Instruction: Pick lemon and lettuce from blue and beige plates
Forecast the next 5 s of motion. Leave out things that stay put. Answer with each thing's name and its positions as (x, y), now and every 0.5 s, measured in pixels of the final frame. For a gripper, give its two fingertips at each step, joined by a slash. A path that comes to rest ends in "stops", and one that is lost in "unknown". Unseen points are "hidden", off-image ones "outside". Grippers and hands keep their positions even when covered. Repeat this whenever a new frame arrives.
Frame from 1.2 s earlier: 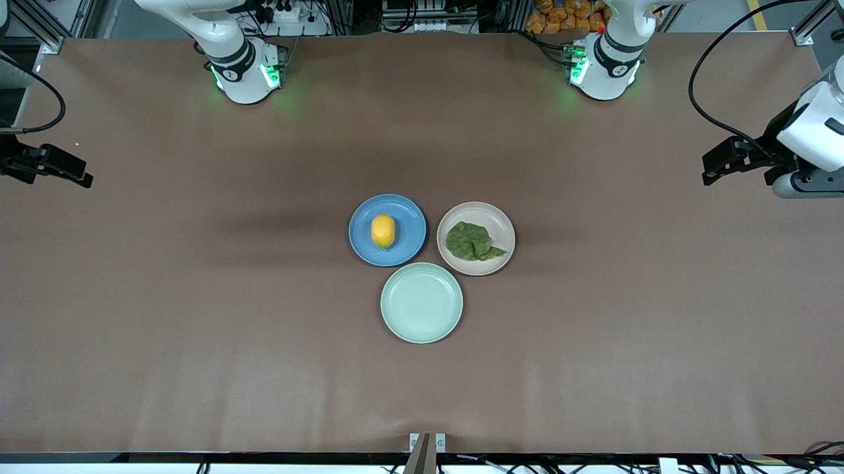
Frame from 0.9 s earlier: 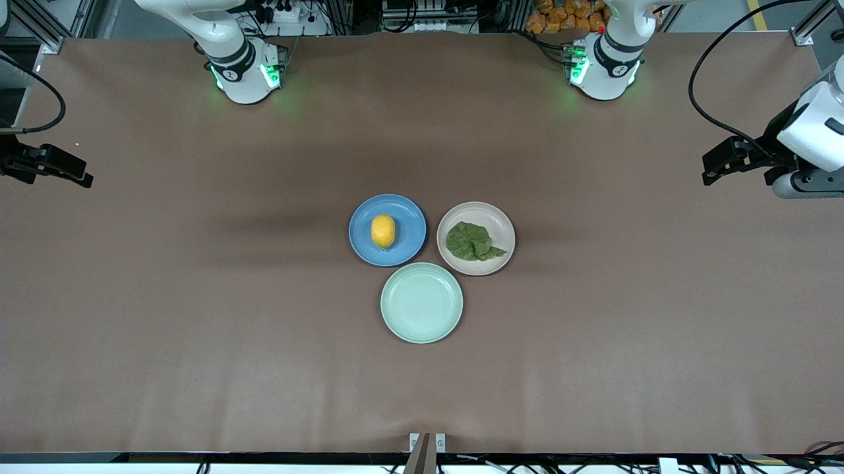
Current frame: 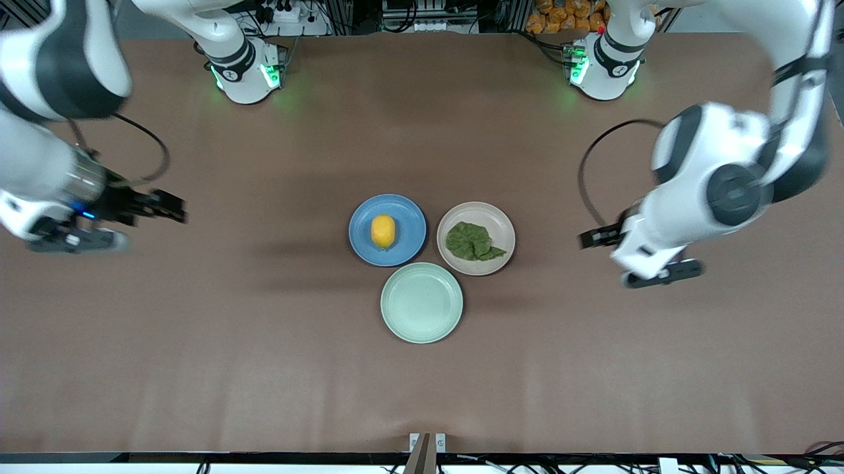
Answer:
yellow lemon: (384, 230) (384, 230) (384, 230) (384, 230) (384, 230) (383, 230) (375, 232) (312, 243) (267, 253) (245, 261) (223, 268)
green lettuce leaf: (473, 242) (473, 242) (473, 242) (473, 242) (473, 242) (474, 243) (482, 245) (530, 258) (564, 267) (580, 269) (596, 271)
robot's left gripper: (589, 242)/(631, 234) (512, 258)/(547, 242) (472, 258)/(503, 242) (458, 254)/(488, 238) (461, 253)/(487, 240) (470, 249)/(477, 246) (471, 254)/(472, 253) (511, 270)/(512, 269) (586, 280)/(587, 280) (606, 277)/(608, 277) (602, 278)/(620, 275)
robot's right gripper: (133, 219)/(179, 217) (249, 237)/(288, 237) (321, 244)/(357, 248) (357, 239)/(390, 243) (368, 230)/(401, 234) (373, 230)/(396, 232) (368, 229)/(390, 231) (312, 238)/(336, 239) (230, 250)/(255, 248) (192, 262)/(216, 259) (204, 268)/(227, 265)

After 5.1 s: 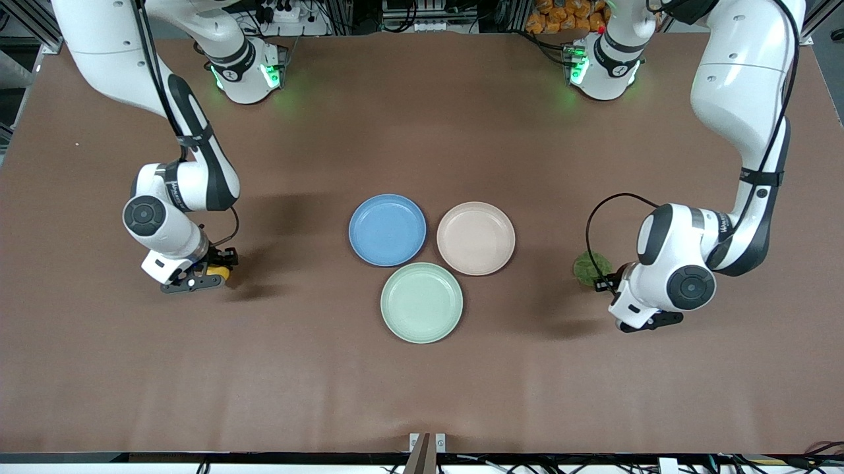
robot's left gripper: (601, 281)/(625, 275) (615, 285)/(656, 276) (642, 260)/(689, 249) (675, 228)/(728, 217) (690, 215)/(745, 204) (707, 200)/(761, 191) (716, 187)/(770, 176) (724, 173)/(779, 164) (728, 172)/(784, 165) (721, 173)/(777, 168) (728, 172)/(784, 168)
robot's right gripper: (205, 270)/(228, 267) (207, 273)/(230, 269) (190, 278)/(227, 273) (168, 279)/(210, 273) (155, 247)/(200, 239) (127, 202)/(175, 194) (91, 166)/(144, 158) (66, 163)/(121, 157) (57, 162)/(112, 160) (47, 166)/(103, 167) (48, 169)/(102, 170)

